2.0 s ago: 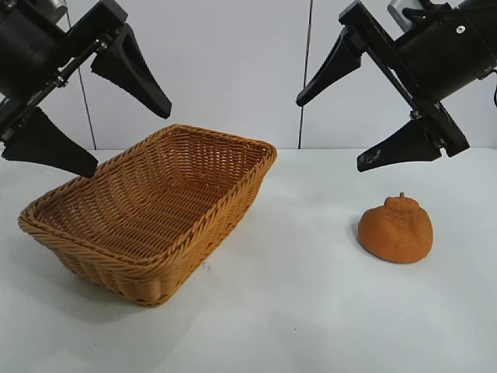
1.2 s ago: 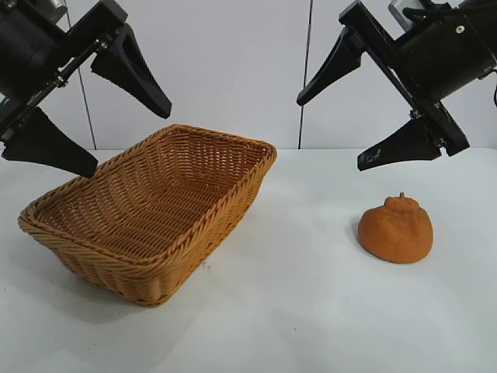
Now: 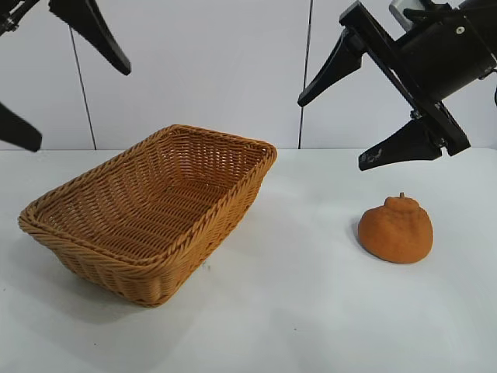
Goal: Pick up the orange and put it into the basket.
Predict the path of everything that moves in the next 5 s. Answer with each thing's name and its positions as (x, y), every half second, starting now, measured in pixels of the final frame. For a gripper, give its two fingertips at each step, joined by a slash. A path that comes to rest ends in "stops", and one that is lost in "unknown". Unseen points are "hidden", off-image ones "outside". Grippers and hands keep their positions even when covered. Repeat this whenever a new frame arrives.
brown wicker basket: (150, 211) (150, 211) (150, 211) (151, 211) (159, 208) (181, 203) (186, 171) (202, 190) (208, 209) (212, 221) (213, 222)
left gripper: (127, 72)/(37, 148) (91, 136)/(1, 193) (117, 192)/(25, 254) (130, 242)/(57, 296) (119, 253)/(84, 288) (108, 243)/(101, 262) (93, 195)/(86, 209) (103, 203)/(91, 212) (114, 219)/(98, 221) (127, 227)/(98, 228) (142, 199)/(68, 212)

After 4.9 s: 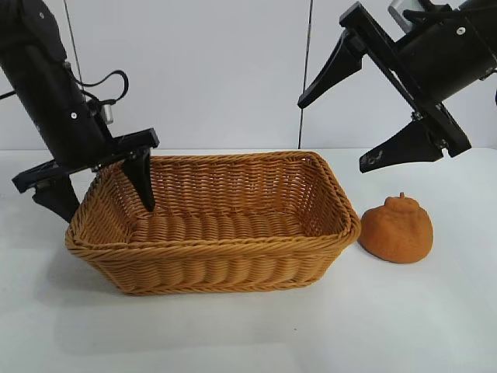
soft toy orange: (395, 230) (395, 230) (395, 230) (395, 230) (395, 230) (395, 230) (395, 230) (395, 230) (395, 230) (396, 223) (414, 141)
left gripper: (151, 210)/(76, 224) (102, 144)/(30, 155) outside outside outside outside outside outside outside outside outside
right gripper: (300, 105)/(360, 166) (301, 107)/(361, 167) (301, 108)/(362, 168) (301, 109)/(363, 168) (301, 110)/(363, 170) (317, 100)/(385, 151) (350, 99)/(427, 134) (377, 147)/(456, 169) (367, 209)/(441, 229) (386, 216)/(420, 216) (405, 135)/(433, 129)

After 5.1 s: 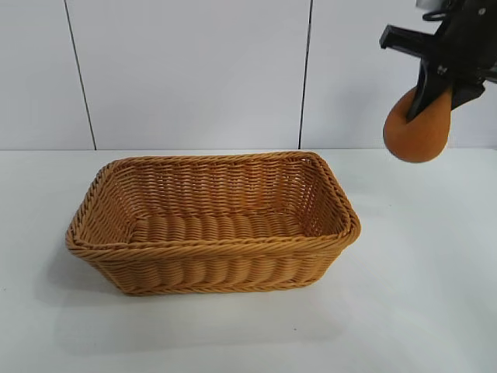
soft toy orange: (418, 124) (345, 90) (232, 144) (225, 218) (228, 222) stops
right gripper: (408, 119)/(436, 113) (335, 85)/(367, 80) (224, 141)/(252, 134) (214, 218)/(243, 211) (178, 180)/(251, 188) (223, 107)/(299, 111) (341, 84)/(413, 90) (396, 88)/(464, 95) (433, 93)/(495, 100) outside outside

